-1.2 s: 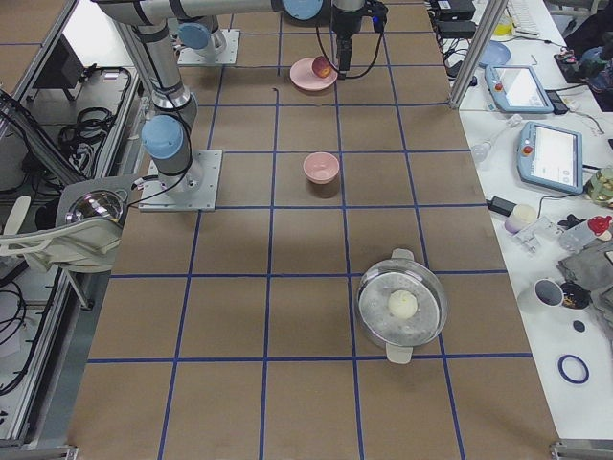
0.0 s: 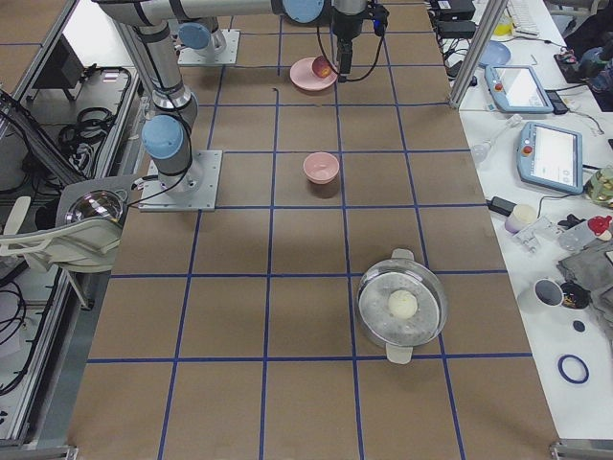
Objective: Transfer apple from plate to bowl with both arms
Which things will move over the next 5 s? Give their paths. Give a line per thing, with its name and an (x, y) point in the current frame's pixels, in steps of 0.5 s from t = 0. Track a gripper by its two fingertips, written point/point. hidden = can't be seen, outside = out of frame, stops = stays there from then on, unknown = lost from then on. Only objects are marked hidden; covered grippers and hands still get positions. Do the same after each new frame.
small pink bowl: (321, 168) (321, 168) (321, 168) (321, 168) (321, 168) (321, 167) (321, 167) (322, 156) (325, 129) (323, 115) (319, 114)
right gripper: (343, 81)/(344, 75) (344, 108)/(346, 101) (346, 134)/(349, 127) (343, 160)/(346, 154) (339, 187)/(342, 180) (334, 188)/(337, 182) (330, 185)/(332, 180) (328, 172)/(330, 168) (328, 145)/(330, 140) (325, 129)/(326, 124) (324, 129)/(326, 124)

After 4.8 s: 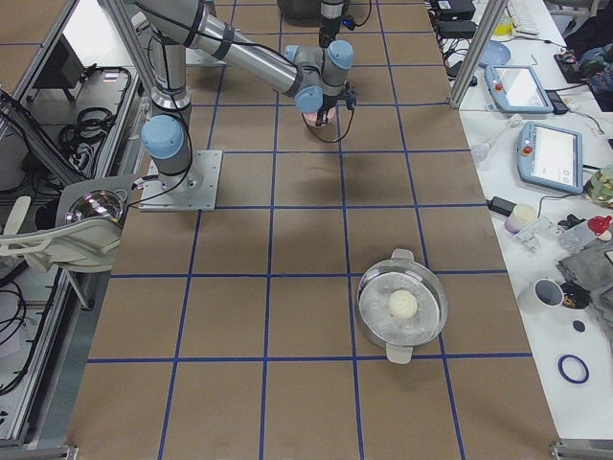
left gripper: (321, 53)/(333, 57) (318, 64)/(329, 70) (315, 76)/(324, 83) (313, 86)/(321, 94) (314, 94)/(321, 102) (315, 102)/(321, 110) outside outside outside outside outside
right gripper: (320, 126)/(322, 121) (329, 135)/(331, 129) (338, 144)/(341, 138) (345, 145)/(348, 138) (347, 120)/(349, 113) (348, 94)/(350, 88) (347, 80)/(348, 73) (344, 68)/(345, 61) stops

